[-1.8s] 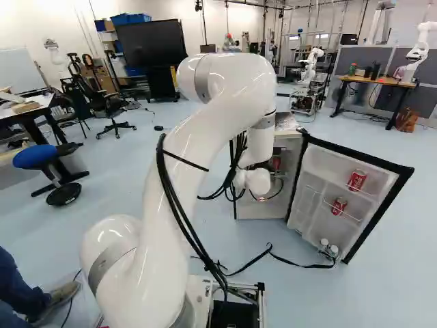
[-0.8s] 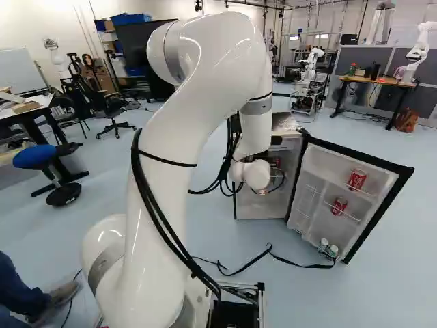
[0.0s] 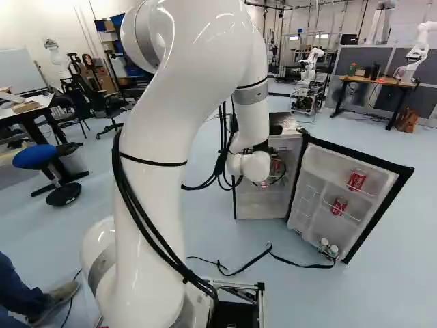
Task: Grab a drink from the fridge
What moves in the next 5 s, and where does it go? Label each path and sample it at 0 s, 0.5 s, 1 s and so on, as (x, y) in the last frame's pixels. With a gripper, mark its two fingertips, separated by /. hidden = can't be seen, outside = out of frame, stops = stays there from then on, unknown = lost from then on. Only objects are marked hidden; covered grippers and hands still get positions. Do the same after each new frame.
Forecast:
red soda can: hidden hidden hidden (259, 131) (255, 124) (253, 123) (250, 122) (250, 123) (250, 123) (250, 123) hidden
robot's right gripper: (262, 148)/(271, 148) (262, 142)/(272, 141) (263, 134)/(272, 134) (261, 125)/(271, 125) (260, 116)/(270, 116) (254, 117)/(263, 117) (249, 115)/(258, 115) (248, 115)/(256, 115) (244, 116)/(260, 115) (240, 115)/(264, 114) (246, 111)/(271, 110)

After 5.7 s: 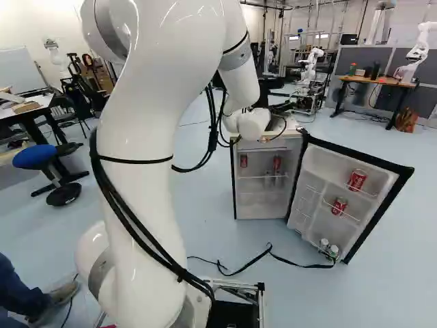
robot's right gripper: (260, 102)/(288, 101) (272, 99)/(300, 98) (284, 99)/(314, 99) (298, 101)/(328, 102) (310, 108)/(340, 113) (318, 118)/(350, 125) (324, 129)/(357, 139) (330, 136)/(364, 146) (333, 134)/(366, 144) (335, 132)/(367, 142) (337, 132)/(369, 141)

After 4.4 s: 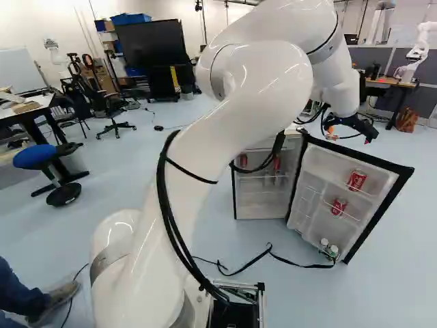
robot's right gripper: (334, 133)/(367, 142) (336, 132)/(368, 141) (338, 132)/(369, 141) (338, 133)/(369, 142) (336, 139)/(366, 148) (335, 141)/(364, 151) (336, 141)/(365, 151) (336, 143)/(364, 153) (333, 148)/(361, 158) (334, 146)/(363, 156) (339, 142)/(368, 152)

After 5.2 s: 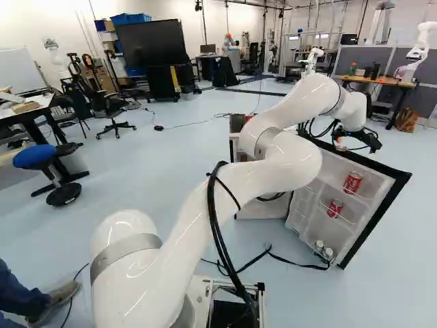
black mini fridge door: (337, 198) (337, 198) (335, 199) (325, 204) (304, 203) (285, 202) (276, 196) (270, 189) (268, 184) (268, 181) (268, 180)
robot's right gripper: (342, 142)/(372, 152) (342, 145)/(371, 155) (335, 151)/(363, 163) (332, 153)/(359, 166) (334, 152)/(361, 165) (341, 151)/(370, 164) (350, 150)/(380, 163) (356, 147)/(391, 159) (356, 145)/(394, 153) (350, 146)/(390, 153) (342, 145)/(383, 150)

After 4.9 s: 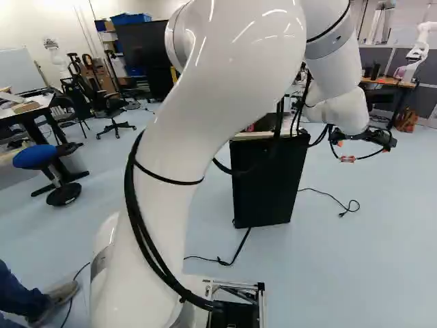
robot's right gripper: (344, 145)/(385, 150) (334, 148)/(373, 154) (324, 151)/(362, 156) (314, 153)/(350, 159) (302, 155)/(336, 161) (291, 157)/(323, 163) (279, 158)/(310, 164) (268, 160)/(297, 164) (257, 161)/(285, 165) (247, 164)/(273, 167) (244, 162)/(269, 164)

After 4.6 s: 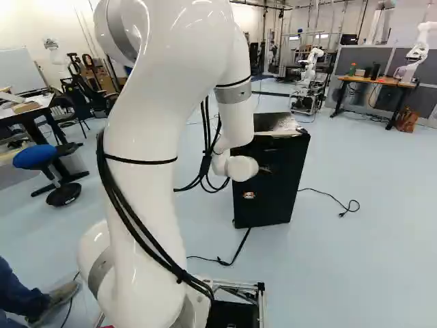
robot's right gripper: (246, 165)/(272, 167) (243, 161)/(268, 163) (243, 158)/(267, 159) (243, 156)/(267, 157) (243, 155)/(266, 155) (243, 154)/(266, 155) (242, 158)/(266, 159) (240, 161)/(265, 162) (237, 154)/(263, 155) (237, 147)/(263, 147) (237, 139)/(263, 138)

